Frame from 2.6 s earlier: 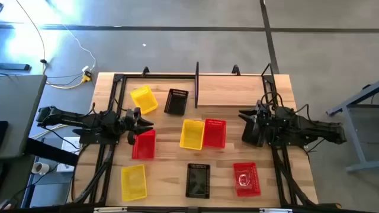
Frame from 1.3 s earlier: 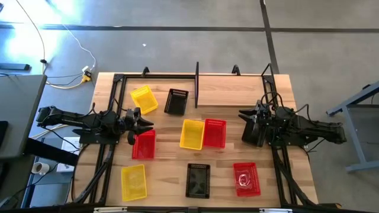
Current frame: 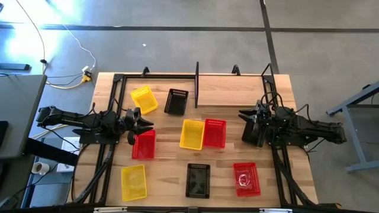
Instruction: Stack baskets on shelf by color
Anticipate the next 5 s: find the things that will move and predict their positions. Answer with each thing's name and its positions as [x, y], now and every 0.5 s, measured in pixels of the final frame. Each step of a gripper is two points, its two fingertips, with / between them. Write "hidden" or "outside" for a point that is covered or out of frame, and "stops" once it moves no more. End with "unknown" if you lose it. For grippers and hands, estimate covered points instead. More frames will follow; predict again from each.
red plastic basket: [214, 133] [214, 133] [214, 133] [214, 133] [214, 133] [214, 133] [214, 133] [214, 133] [215, 133] [217, 133] [222, 121]
robot's right gripper: [238, 115]/[239, 112] [238, 115]/[239, 112] [238, 114]/[239, 111] [246, 102]/[246, 100] [236, 106]/[236, 104] [223, 128]/[224, 125] [217, 141]/[218, 137] [214, 149]/[215, 143] [214, 151]/[215, 147] [215, 149]/[215, 149] [221, 134]/[221, 134]

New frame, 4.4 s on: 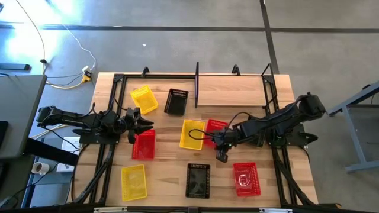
red plastic basket: [216, 134] [221, 126] [225, 101] [223, 88] [213, 87] [210, 90] stops
robot's left gripper: [154, 124]/[153, 127] [154, 124]/[153, 127] [154, 124]/[153, 127] [154, 122]/[154, 125] [154, 121]/[154, 124] [154, 121]/[154, 124] [154, 121]/[154, 124] [154, 121]/[154, 124] [153, 119]/[153, 122] [151, 110]/[151, 113] [160, 114]/[161, 115]
robot's right gripper: [215, 149]/[215, 149] [220, 139]/[220, 139] [225, 114]/[225, 114] [223, 104]/[223, 104] [215, 101]/[215, 101] [212, 103]/[212, 103] [212, 101]/[212, 101] [211, 102]/[211, 99] [212, 101]/[213, 98] [208, 107]/[209, 104] [207, 122]/[208, 119]

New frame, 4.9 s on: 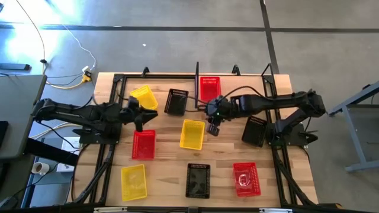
yellow plastic basket: [192, 134] [192, 134] [192, 134] [192, 134] [191, 134] [192, 136] [197, 136] [199, 130] [202, 125] stops
robot's left gripper: [158, 112]/[159, 114] [171, 122]/[172, 123] [180, 128]/[182, 128] [181, 130]/[183, 131] [181, 133]/[183, 134] [185, 132]/[185, 132] [191, 133]/[191, 133] [192, 126]/[192, 126] [193, 122]/[193, 122] [195, 121]/[195, 121] [195, 123]/[197, 123]
robot's right gripper: [206, 119]/[207, 116] [211, 128]/[211, 125] [212, 129]/[212, 126] [212, 129]/[212, 126] [212, 129]/[212, 126] [208, 138]/[208, 135] [202, 144]/[202, 141] [204, 149]/[202, 142] [203, 146]/[202, 139] [205, 141]/[205, 139] [205, 140]/[205, 140]

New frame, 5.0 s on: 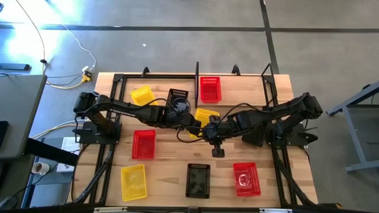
yellow plastic basket: [204, 124] [207, 131] [216, 115] [226, 98] [235, 86] [237, 84] [234, 87] stops
robot's left gripper: [195, 123]/[197, 123] [196, 120]/[200, 122] [203, 112]/[206, 114] [199, 100]/[201, 103] [197, 96]/[200, 99] [197, 93]/[199, 97] [197, 93]/[199, 96] [196, 92]/[199, 95] [196, 92]/[199, 95] [196, 92]/[199, 95] [190, 107]/[194, 110]
robot's right gripper: [205, 140]/[205, 140] [212, 141]/[212, 141] [215, 141]/[215, 141] [227, 112]/[227, 112] [242, 91]/[242, 91] [240, 101]/[240, 101] [239, 100]/[239, 100] [238, 101]/[238, 101] [238, 101]/[238, 101] [239, 102]/[239, 98] [240, 104]/[241, 100]

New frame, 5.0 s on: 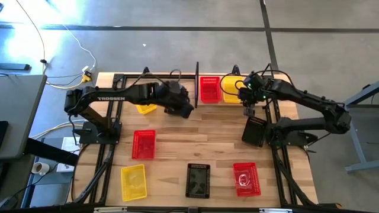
black plastic basket: [198, 180] [198, 180] [198, 180] [198, 180] [198, 180] [200, 181] [203, 178] [210, 162] [212, 151] [215, 142] [217, 138]
robot's left gripper: [190, 107]/[194, 110] [185, 130]/[189, 133] [180, 149]/[183, 153] [180, 161]/[184, 164] [186, 170]/[190, 172] [189, 169]/[191, 170] [199, 164]/[199, 164] [203, 150]/[203, 150] [204, 136]/[204, 136] [207, 129]/[207, 129] [208, 128]/[208, 128]
robot's right gripper: [240, 104]/[241, 100] [232, 116]/[233, 113] [224, 136]/[225, 134] [217, 149]/[217, 146] [214, 162]/[214, 159] [214, 167]/[213, 163] [212, 172]/[210, 168] [216, 171]/[214, 166] [216, 168]/[213, 162] [214, 165]/[212, 158] [214, 154]/[214, 151]

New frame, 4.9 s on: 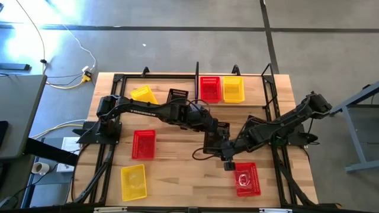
black plastic basket: [217, 138] [217, 139] [218, 144] [221, 143] [233, 119] [251, 94] [257, 94] stops
robot's left gripper: [208, 128]/[208, 128] [207, 127]/[209, 127] [207, 123]/[210, 125] [205, 116]/[207, 119] [203, 105]/[205, 108] [202, 100]/[204, 102] stops
robot's right gripper: [214, 155]/[214, 150] [214, 153]/[214, 153] [216, 156]/[216, 156] [217, 152]/[217, 152] [229, 129]/[229, 129] [249, 105]/[249, 105] [257, 106]/[257, 106] [257, 108]/[257, 108] [255, 110]/[255, 110] [254, 111]/[254, 111] [256, 106]/[256, 106]

